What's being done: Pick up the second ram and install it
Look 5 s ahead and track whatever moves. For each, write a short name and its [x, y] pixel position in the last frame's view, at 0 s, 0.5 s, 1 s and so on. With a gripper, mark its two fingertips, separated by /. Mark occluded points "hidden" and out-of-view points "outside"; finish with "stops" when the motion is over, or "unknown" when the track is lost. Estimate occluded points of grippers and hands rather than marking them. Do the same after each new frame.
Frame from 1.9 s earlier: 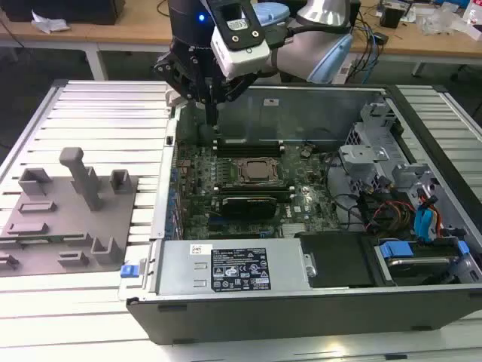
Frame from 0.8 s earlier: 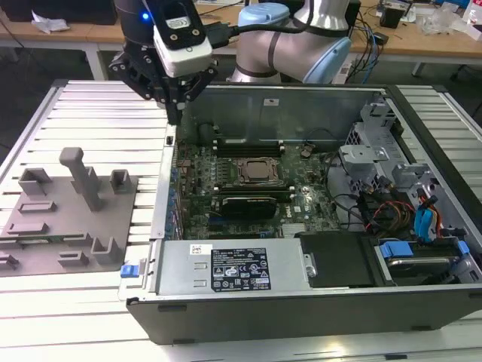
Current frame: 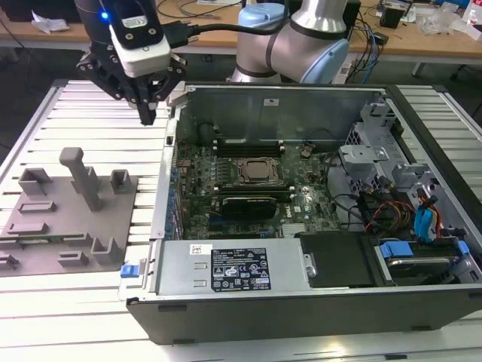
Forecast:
gripper: [149, 121]/[148, 121] [140, 121]/[140, 121] [131, 121]/[130, 121] [118, 122]/[118, 122] [105, 122]/[105, 122] [94, 122]/[93, 122] [85, 122]/[84, 122] [74, 122]/[74, 122] [63, 123]/[62, 122] [45, 123]/[45, 123] [29, 123]/[28, 123]

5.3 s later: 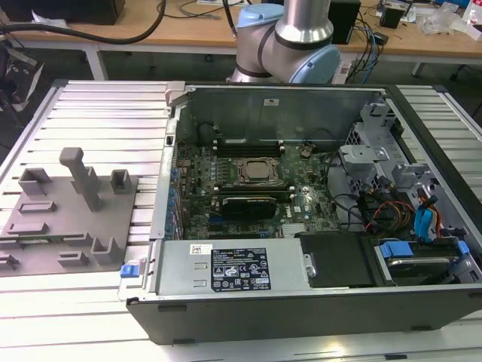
gripper: [23, 123]/[23, 123] [5, 123]/[5, 123] outside outside outside outside outside [1, 149]/[0, 149] stops

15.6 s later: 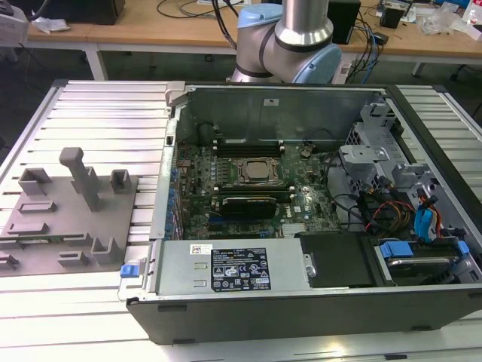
gripper: outside outside [2, 142]/outside [3, 143]/outside [3, 148]/outside [3, 149]/outside [5, 151]/outside [7, 154]/outside [9, 157]/[2, 169] [12, 161]/[5, 172] [16, 166]/[9, 177]

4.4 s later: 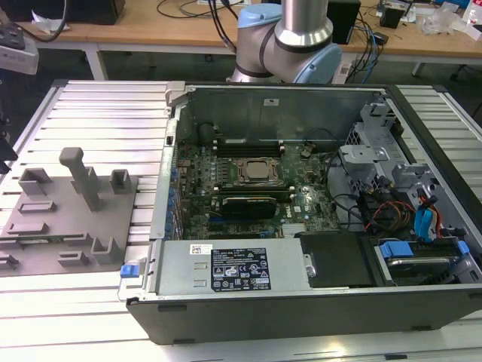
gripper: [11, 160]/[4, 171] [15, 165]/[8, 176] [17, 168]/[10, 179] [22, 175]/[16, 186] [24, 177]/[17, 188] [25, 179]/[19, 190] [26, 181]/[20, 192] [28, 183]/[22, 194] [30, 189]/[24, 200] [32, 200]/[26, 211] [37, 211]/[31, 222]

